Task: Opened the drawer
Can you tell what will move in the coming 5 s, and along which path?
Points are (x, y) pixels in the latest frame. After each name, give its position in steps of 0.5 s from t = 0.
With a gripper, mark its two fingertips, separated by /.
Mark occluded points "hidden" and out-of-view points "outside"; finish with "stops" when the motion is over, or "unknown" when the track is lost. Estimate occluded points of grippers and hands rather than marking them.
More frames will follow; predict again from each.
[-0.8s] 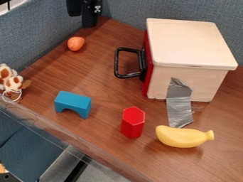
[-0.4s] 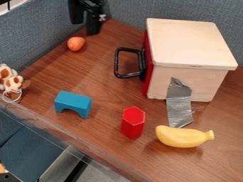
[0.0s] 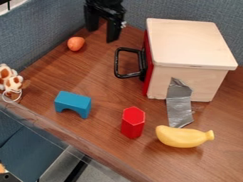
red-fronted wooden drawer with black handle: (173, 64) (173, 64) (173, 64) (173, 64) (173, 64) (173, 64) (173, 64) (173, 64) (170, 63) (164, 62) (159, 62)
black robot gripper: (92, 31)/(111, 42) (93, 39)/(114, 49) (95, 47)/(117, 57) (94, 52)/(118, 61) (93, 54)/(118, 62) (92, 55)/(118, 61) (94, 63)/(120, 68) (103, 69)/(119, 72) (108, 69)/(114, 70) (103, 67)/(109, 68) (98, 64)/(104, 65)

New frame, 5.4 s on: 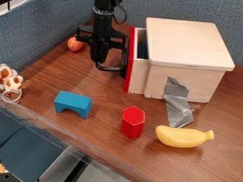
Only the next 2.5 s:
red-fronted wooden drawer with black handle: (156, 62) (143, 60) (133, 59) (128, 59) stops
black robot gripper: (95, 62)/(101, 63) (83, 57)/(89, 59) (72, 55)/(79, 57) (64, 49)/(77, 52) (64, 37)/(84, 43) (65, 28)/(91, 35)

